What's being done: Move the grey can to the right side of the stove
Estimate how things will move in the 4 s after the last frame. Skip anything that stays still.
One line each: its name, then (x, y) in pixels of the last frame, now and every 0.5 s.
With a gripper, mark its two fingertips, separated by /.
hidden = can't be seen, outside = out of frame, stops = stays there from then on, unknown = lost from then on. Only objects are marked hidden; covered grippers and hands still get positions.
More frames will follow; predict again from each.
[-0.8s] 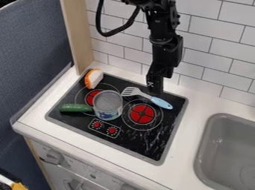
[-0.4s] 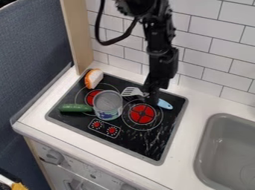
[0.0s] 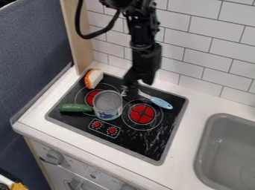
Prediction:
grey can: (108, 105) (108, 105) (108, 105) (108, 105) (108, 105) (115, 110) (130, 116) (151, 122) (162, 127)
black robot gripper: (132, 99)/(149, 84) (109, 95)/(126, 81) (86, 90)/(102, 77) (82, 101)/(98, 88) (83, 106)/(98, 93) (94, 113)/(109, 100) (111, 120)/(125, 106) (131, 125)/(145, 110) (141, 127)/(156, 112)

